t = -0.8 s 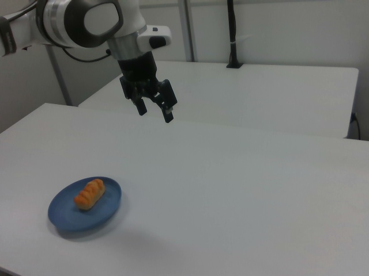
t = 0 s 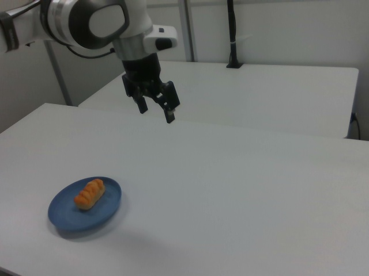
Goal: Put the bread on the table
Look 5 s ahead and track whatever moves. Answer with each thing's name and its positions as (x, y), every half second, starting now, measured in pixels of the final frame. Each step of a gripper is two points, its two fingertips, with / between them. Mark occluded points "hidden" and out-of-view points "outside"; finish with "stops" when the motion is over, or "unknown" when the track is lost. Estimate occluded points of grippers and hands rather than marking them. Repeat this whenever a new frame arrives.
golden bread roll: (89, 194) (89, 194) (89, 194) (89, 194) (89, 196) (80, 188) (62, 172) (44, 156) (17, 169) (10, 181) (14, 189)
gripper: (170, 121)/(146, 112) (122, 114)/(97, 107) (97, 152)/(75, 146) (99, 181)/(78, 175) (99, 191)/(84, 188) (96, 192)/(93, 191) (84, 178)/(82, 178) (53, 151)/(51, 151) (10, 161)/(8, 161) (15, 183)/(11, 182) (21, 184)/(10, 182)

